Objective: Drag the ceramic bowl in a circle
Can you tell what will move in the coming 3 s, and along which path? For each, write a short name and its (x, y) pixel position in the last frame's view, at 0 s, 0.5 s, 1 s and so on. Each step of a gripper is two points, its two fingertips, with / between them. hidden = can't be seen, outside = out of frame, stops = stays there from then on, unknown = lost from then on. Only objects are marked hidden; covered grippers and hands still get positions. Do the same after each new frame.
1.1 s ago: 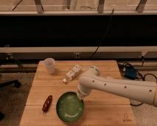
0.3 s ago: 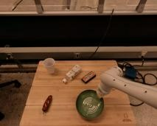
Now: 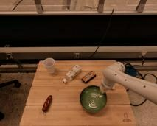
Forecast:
green ceramic bowl: (93, 100) (87, 95) (79, 99) (74, 107) (82, 108) (85, 105) (87, 100)
robot's right gripper: (104, 93)/(103, 93) (99, 87)/(98, 88) (85, 89)/(84, 90) (82, 97)/(81, 97) (92, 99)/(91, 100) (103, 91)/(95, 97) (102, 87)/(91, 95)

